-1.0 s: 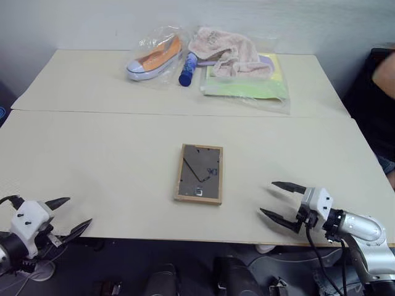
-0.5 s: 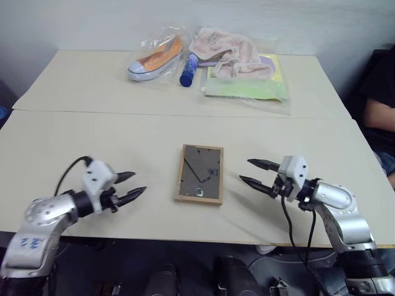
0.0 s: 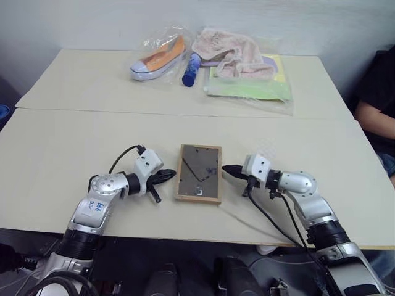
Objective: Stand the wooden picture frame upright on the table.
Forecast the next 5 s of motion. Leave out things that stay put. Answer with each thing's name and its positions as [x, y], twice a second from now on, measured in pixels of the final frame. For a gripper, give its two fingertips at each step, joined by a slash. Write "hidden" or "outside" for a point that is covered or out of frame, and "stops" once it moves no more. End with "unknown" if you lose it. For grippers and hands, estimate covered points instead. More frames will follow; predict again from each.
wooden picture frame: [200, 174] [197, 175] [200, 175] [196, 171] [196, 166] [195, 164] [195, 166] [193, 168] [200, 166] [207, 152] [217, 144]
left gripper: [176, 171]/[177, 173] [156, 178]/[160, 183] [173, 193]/[175, 192] [189, 186]/[192, 183] [189, 183]/[192, 179] [187, 182]/[190, 178] [186, 182]/[189, 177] [183, 180]/[185, 176] [182, 175]/[185, 170] [169, 164]/[174, 154] [146, 160]/[158, 184]
right gripper: [222, 166]/[222, 168] [223, 173]/[223, 175] [223, 181]/[223, 183] [218, 181]/[218, 183] [221, 160]/[217, 175] [219, 144]/[210, 172] [218, 147]/[213, 179] [222, 147]/[221, 178] [216, 143]/[216, 168] [222, 142]/[221, 155] [225, 160]/[215, 167]

